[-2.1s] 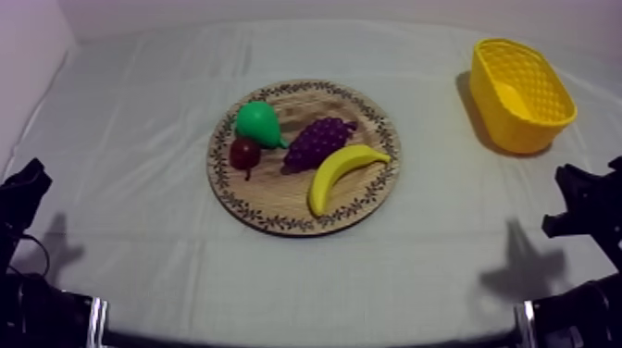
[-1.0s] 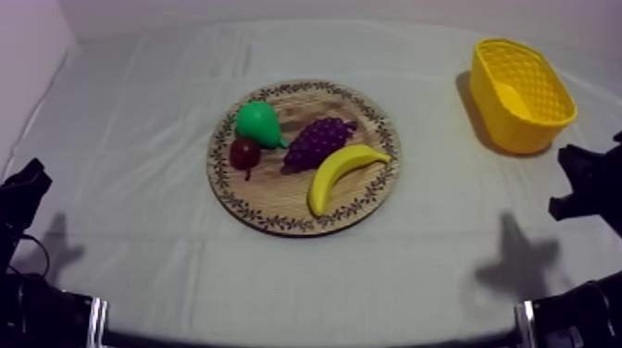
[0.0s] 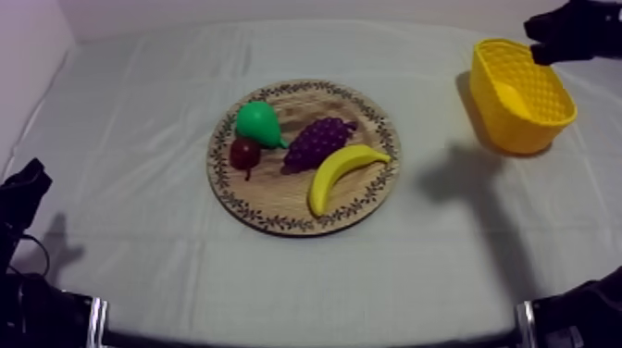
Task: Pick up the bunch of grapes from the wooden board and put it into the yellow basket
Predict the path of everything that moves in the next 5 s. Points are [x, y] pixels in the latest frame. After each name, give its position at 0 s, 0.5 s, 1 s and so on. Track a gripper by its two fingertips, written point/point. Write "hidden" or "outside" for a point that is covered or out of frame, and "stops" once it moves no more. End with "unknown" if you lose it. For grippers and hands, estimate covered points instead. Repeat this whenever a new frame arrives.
robot's right gripper: [532, 29]/[535, 28] [486, 11]/[488, 9] outside outside outside outside [376, 43]/outside [361, 71]/[375, 5] [337, 109]/[348, 46] [317, 138]/[327, 80] [311, 157]/[320, 104]

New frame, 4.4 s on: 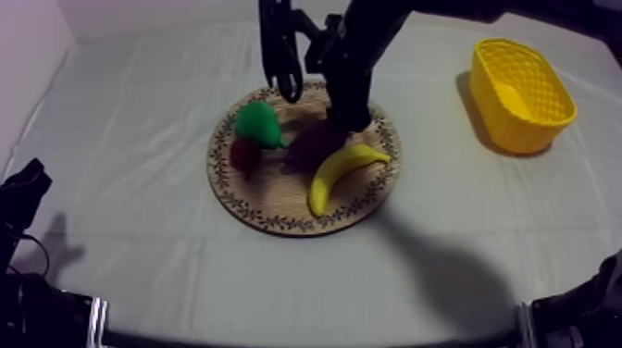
purple grape bunch: [318, 144] [318, 145] [318, 147] [320, 147] [323, 143] [328, 135] [340, 113] [369, 84] [425, 39] [497, 18] [535, 28]
robot's right gripper: [319, 133]/[329, 74] [313, 154]/[322, 99] [303, 167]/[314, 116] [302, 166]/[313, 120] [306, 160]/[314, 123] [313, 160]/[320, 123] [315, 134]/[325, 98] [344, 101]/[357, 65] [401, 48]/[420, 19] [470, 8]/outside [511, 14]/[537, 2]

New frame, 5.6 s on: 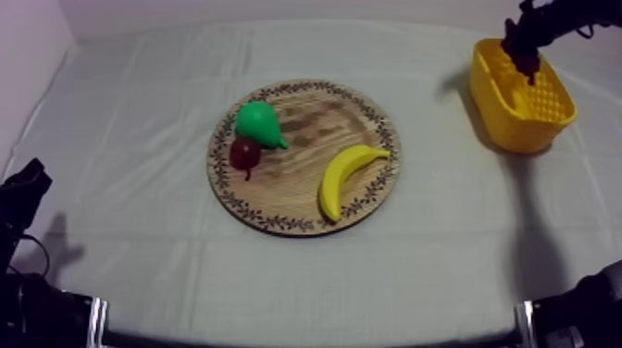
purple grape bunch: [523, 56] [522, 68] [508, 82] [508, 89] stops
robot's right gripper: [498, 43]/[523, 34] [496, 57]/[522, 48] [497, 62]/[537, 47] [512, 55]/[550, 48] [539, 60]/[558, 60] [562, 104]/[565, 104] [561, 162]/[561, 162] [565, 176]/[566, 176] stops

